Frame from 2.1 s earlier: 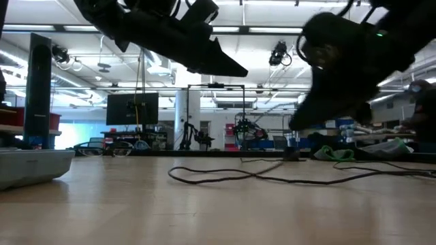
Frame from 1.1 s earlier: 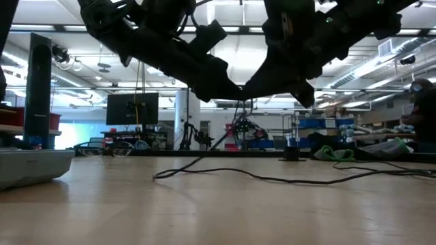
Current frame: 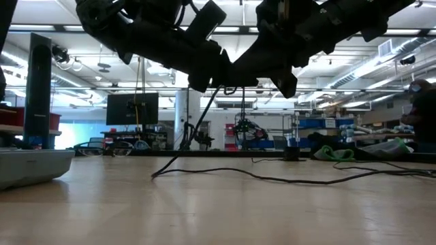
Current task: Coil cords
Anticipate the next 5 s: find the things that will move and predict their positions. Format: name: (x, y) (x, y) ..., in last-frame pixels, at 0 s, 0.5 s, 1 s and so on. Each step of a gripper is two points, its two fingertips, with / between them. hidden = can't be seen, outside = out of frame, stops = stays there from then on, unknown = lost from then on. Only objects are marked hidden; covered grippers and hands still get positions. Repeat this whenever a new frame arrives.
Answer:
black cord: (268, 172) (270, 173) (282, 176) (287, 177) (293, 177) (298, 177) (298, 177) (297, 177) (296, 177) stops
black spool: (292, 154) (292, 154) (292, 154) (292, 154) (292, 154) (292, 154) (292, 154) (268, 155) (244, 155) (223, 155) (210, 155)
robot's left gripper: (255, 79)/(257, 81) (252, 65)/(257, 66) (246, 70)/(251, 70) (245, 92)/(249, 93) (239, 112)/(242, 112) (258, 100)/(260, 100) (286, 129)/(288, 130) (288, 147)/(291, 150) (241, 147)/(242, 147) (214, 143)/(216, 143) (205, 119)/(205, 118)
robot's right gripper: (230, 75)/(230, 75) (242, 75)/(242, 75) (290, 108)/(290, 108) (290, 124)/(292, 128) (338, 157)/(346, 162) (370, 162)/(383, 159) (339, 148)/(353, 148) (336, 147)/(349, 148) (335, 147)/(349, 148) (341, 149)/(354, 150) (286, 123)/(300, 130)

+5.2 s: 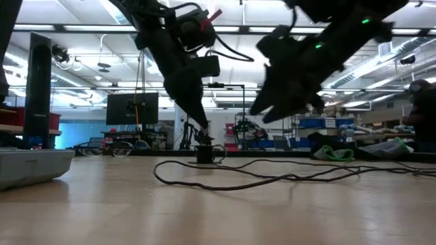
robot's left gripper: (206, 127)/(206, 127) (206, 145)/(206, 145) (206, 141)/(207, 142) (223, 125)/(224, 126) (225, 124)/(228, 124) (197, 127)/(200, 138) (200, 124)/(203, 136) (206, 130)/(209, 137) (204, 139)/(206, 148) stops
robot's right gripper: (255, 114)/(267, 122) (234, 120)/(245, 127) (216, 141)/(228, 146) (219, 129)/(230, 135) (232, 143)/(242, 148) (234, 144)/(244, 150) (233, 144)/(244, 150) (227, 138)/(238, 145) (223, 133)/(235, 140) (210, 154)/(224, 161) (221, 172)/(223, 171)

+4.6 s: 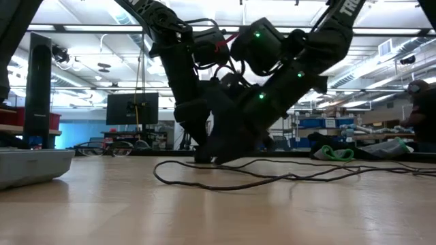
black cord: (293, 176) (295, 176) (300, 175) (309, 174) (316, 174) (321, 174) (322, 174) (322, 174) (323, 172) (324, 170) (326, 167)
robot's right gripper: (205, 160)/(218, 166) (226, 174)/(226, 174) (293, 147)/(294, 147) (405, 112)/(405, 112) outside (338, 83)/(342, 84) (256, 103)/(263, 106) (224, 143)/(232, 142) (238, 164)/(239, 164) (325, 133)/(325, 133) (417, 66)/(417, 66)

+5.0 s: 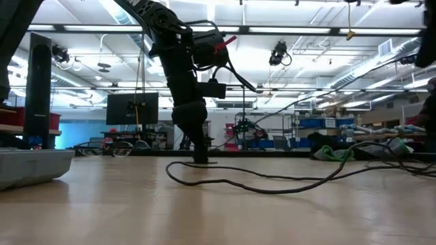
robot's right gripper: (417, 66)/(417, 66) (412, 73)/(414, 76) (328, 64)/(338, 71) (253, 139)/(261, 136) (252, 169)/(258, 167) (281, 154)/(281, 154) (359, 81)/(359, 81) (431, 75)/(431, 75) (422, 83)/(423, 84) (322, 75)/(333, 81) (260, 77)/(273, 86)

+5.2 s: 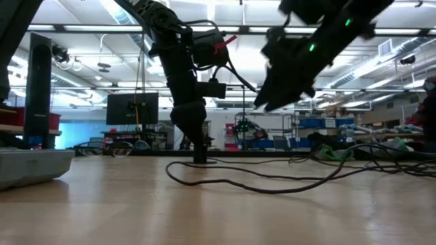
robot's left gripper: (202, 139)/(202, 149) (201, 139)/(202, 149) (202, 139)/(202, 149) (200, 140)/(200, 150) (200, 140)/(200, 150) (202, 127)/(203, 134) (202, 94)/(202, 91) (163, 80)/(161, 71) (147, 72)/(138, 55) (135, 76)/(126, 61) (118, 66)/(100, 47)
robot's right gripper: (256, 102)/(266, 108) (241, 165)/(249, 164) (265, 166)/(265, 166) (311, 146)/(312, 146) (272, 122)/(275, 124) (271, 121)/(275, 123) (266, 116)/(269, 118) (278, 119)/(279, 120) (311, 98)/(311, 103) (320, 92)/(319, 98) (323, 88)/(321, 95)

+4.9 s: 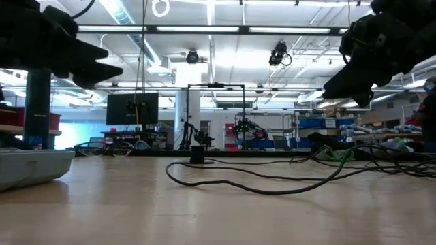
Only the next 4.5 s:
robot's left gripper: (123, 71)/(107, 54) (114, 62)/(86, 41) (115, 65)/(90, 43) (116, 64)/(90, 42) (116, 63)/(90, 41) stops
robot's right gripper: (324, 90)/(322, 97) (322, 75)/(320, 84) (324, 62)/(320, 70) (345, 67)/(338, 76) (350, 60)/(343, 67) (348, 63)/(341, 70) (348, 60)/(341, 67) (349, 66)/(341, 72) (350, 101)/(342, 105) (350, 112)/(343, 115)

